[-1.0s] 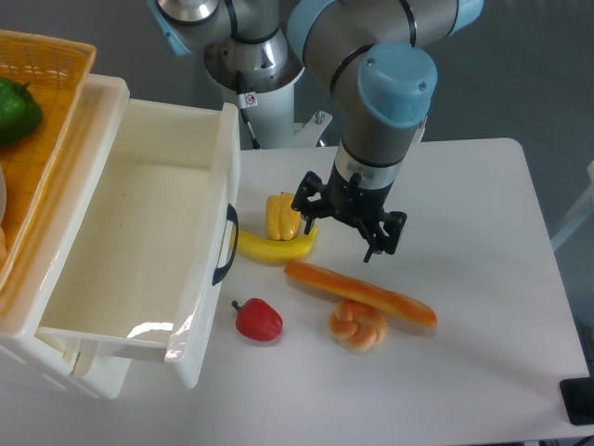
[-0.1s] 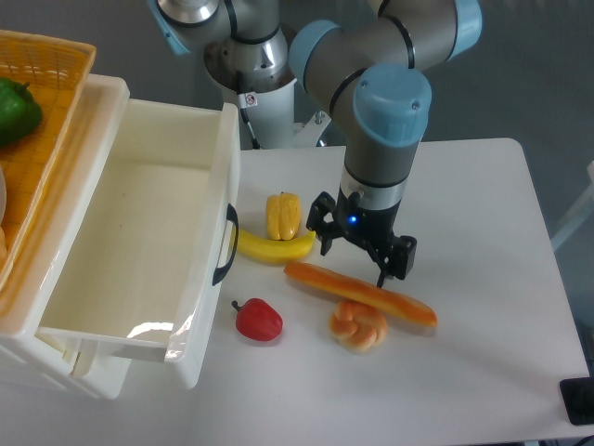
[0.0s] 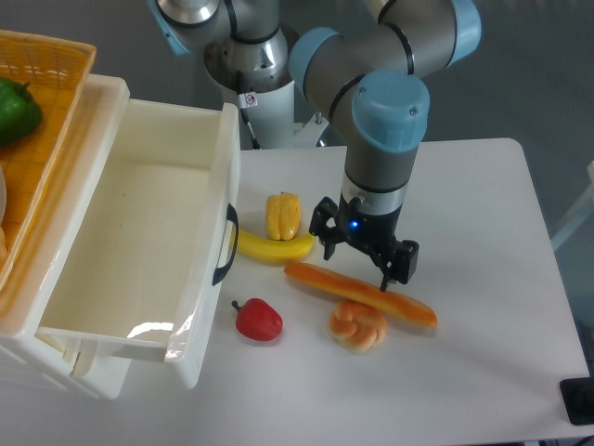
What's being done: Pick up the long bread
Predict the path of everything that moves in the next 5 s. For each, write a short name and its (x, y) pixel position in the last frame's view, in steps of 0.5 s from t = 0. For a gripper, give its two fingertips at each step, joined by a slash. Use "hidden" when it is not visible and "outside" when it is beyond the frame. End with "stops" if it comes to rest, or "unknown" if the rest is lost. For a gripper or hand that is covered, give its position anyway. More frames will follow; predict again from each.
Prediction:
gripper: (381, 289)/(329, 260) (388, 296)/(337, 267) (394, 306)/(357, 266) (409, 302)/(387, 255) (392, 319)/(369, 273) (384, 320)/(370, 273) (389, 322)/(378, 274) (393, 318)/(383, 272) (392, 319)/(382, 273) (387, 300)/(386, 295) (390, 291)/(390, 291)

